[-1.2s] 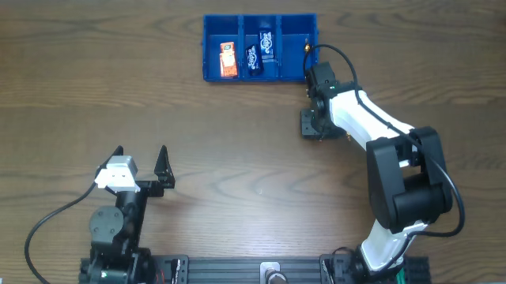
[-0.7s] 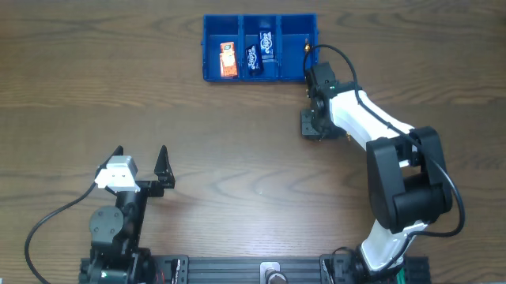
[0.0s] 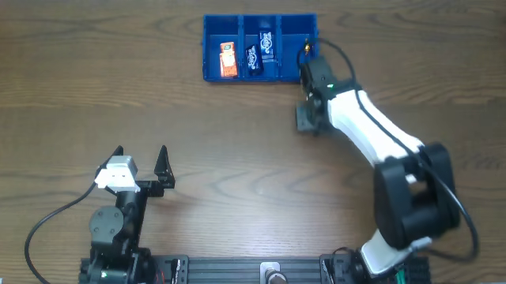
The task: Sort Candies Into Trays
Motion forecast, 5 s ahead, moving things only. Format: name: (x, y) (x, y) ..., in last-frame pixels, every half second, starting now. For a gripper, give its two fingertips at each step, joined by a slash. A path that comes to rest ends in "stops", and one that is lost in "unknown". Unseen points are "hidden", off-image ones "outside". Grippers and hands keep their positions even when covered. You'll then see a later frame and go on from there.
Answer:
gold-wrapped candy: hidden (349, 131) (349, 131) (349, 131) (349, 131) (349, 131) (349, 131) (349, 131) (350, 132) (345, 120) (319, 73)
robot's right gripper: (309, 114)/(314, 114) (297, 9)/(303, 9) (292, 26)/(298, 25) (285, 34)/(318, 31) (348, 90)/(388, 92) (338, 116)/(370, 121) (338, 122)/(366, 126) (340, 127)/(365, 130) (347, 127)/(358, 129) (349, 128)/(354, 128) (317, 61)/(324, 60)

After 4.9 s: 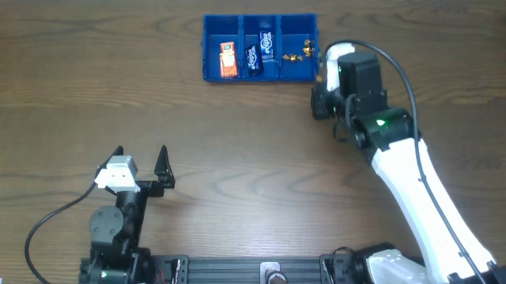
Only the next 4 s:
gold-wrapped candy: (319, 73) hidden hidden (293, 55) stops
robot's right gripper: (318, 83)/(325, 82) (293, 12)/(300, 11) (295, 27)/(300, 27) (281, 30)/(319, 29) (356, 75)/(407, 79) (354, 127)/(398, 128) (363, 138)/(403, 145) stops

